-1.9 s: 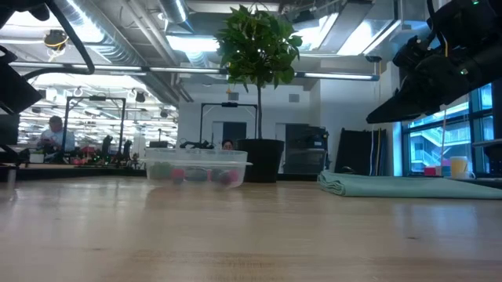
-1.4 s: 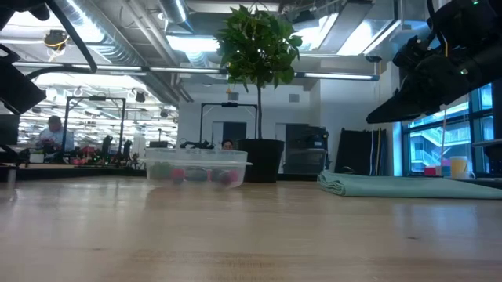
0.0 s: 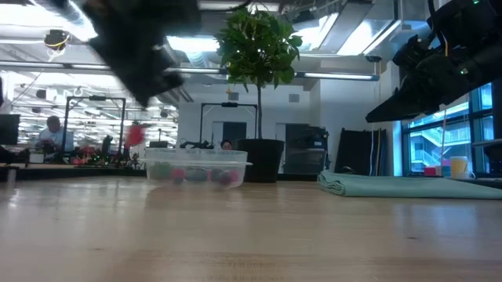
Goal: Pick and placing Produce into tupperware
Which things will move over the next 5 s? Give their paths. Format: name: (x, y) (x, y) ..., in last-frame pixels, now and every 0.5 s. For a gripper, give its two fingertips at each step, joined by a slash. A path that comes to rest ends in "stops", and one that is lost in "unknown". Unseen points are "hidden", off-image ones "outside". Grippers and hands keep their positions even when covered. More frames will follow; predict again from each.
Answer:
red cherry with stem: (135, 134) (209, 130) (214, 150) (207, 166) (208, 169) (208, 172) stops
robot's left gripper: (137, 107)/(137, 107) (220, 105)/(220, 105) (207, 132)/(207, 132) (203, 149)/(203, 149) (201, 152)/(201, 152) (204, 150)/(204, 150) (208, 89)/(208, 84) (177, 76)/(176, 72) (147, 85)/(145, 79) (133, 89)/(130, 82) (133, 85)/(130, 79)
robot's right gripper: (367, 118)/(365, 120) (367, 118)/(365, 120) (367, 118)/(365, 120) (367, 118)/(365, 120) (367, 118)/(365, 120) (367, 118)/(365, 120) (362, 110)/(361, 114) (354, 110)/(356, 113) (353, 104)/(355, 107) (362, 88)/(364, 92) (376, 78)/(376, 83)

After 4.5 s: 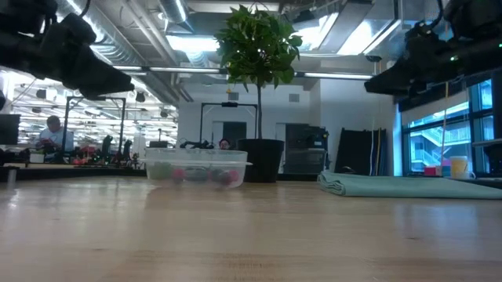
robot's right gripper: (362, 88)/(364, 92) (376, 78)/(376, 83) (373, 81)/(373, 85) (373, 90)/(373, 93) (378, 115)/(377, 117) (377, 114)/(377, 117) (377, 111)/(377, 115) (379, 95)/(379, 100) stops

